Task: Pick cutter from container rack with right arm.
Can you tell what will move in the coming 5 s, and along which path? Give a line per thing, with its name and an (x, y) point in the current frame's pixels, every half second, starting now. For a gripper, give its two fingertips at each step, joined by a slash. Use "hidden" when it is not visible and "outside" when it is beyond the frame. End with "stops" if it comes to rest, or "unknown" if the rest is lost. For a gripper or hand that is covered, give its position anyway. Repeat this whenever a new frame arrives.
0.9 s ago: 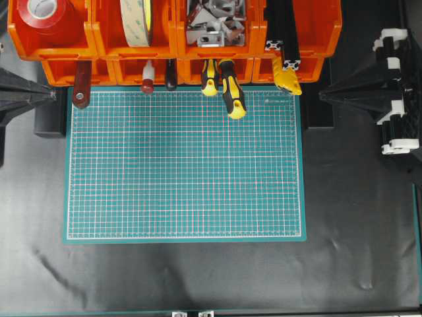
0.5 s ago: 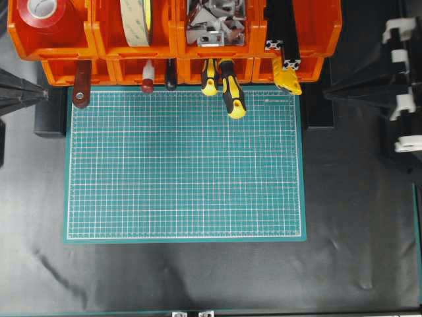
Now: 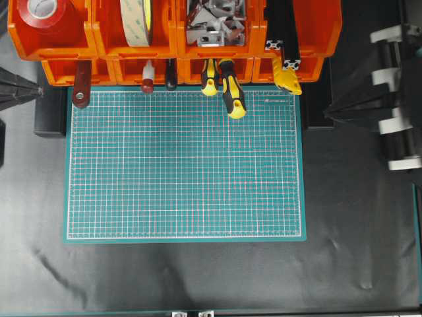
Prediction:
yellow utility cutter: (283, 67) (283, 67) (283, 67) (283, 67) (283, 67) (284, 68) (280, 82) (249, 142) (219, 201) (200, 184) (181, 167)
robot's left gripper: (27, 76)/(26, 82) (21, 78)/(20, 84) (23, 79)/(22, 85) (26, 79)/(25, 85) (26, 79)/(25, 85) (26, 76)/(25, 83) (25, 76)/(24, 83) (21, 77)/(20, 84) (2, 76)/(1, 83) stops
robot's right gripper: (326, 117)/(325, 108) (322, 105)/(323, 97) (310, 126)/(313, 99) (288, 120)/(294, 77) (282, 107)/(287, 65) (283, 100)/(285, 78) (289, 107)/(294, 86) (299, 170)/(303, 144) (226, 231)/(220, 211) (185, 200)/(176, 183) (181, 185)/(173, 169)

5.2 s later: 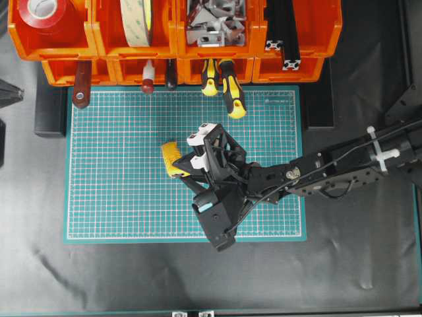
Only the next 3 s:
yellow utility cutter: (173, 160) (179, 164) (187, 166) (195, 167) stops
robot's right gripper: (185, 184)/(177, 169) (193, 189)/(184, 174) (215, 203)/(198, 169) (228, 223)/(212, 188) (247, 217)/(236, 170) (313, 183)/(305, 131) (346, 149)/(340, 98)

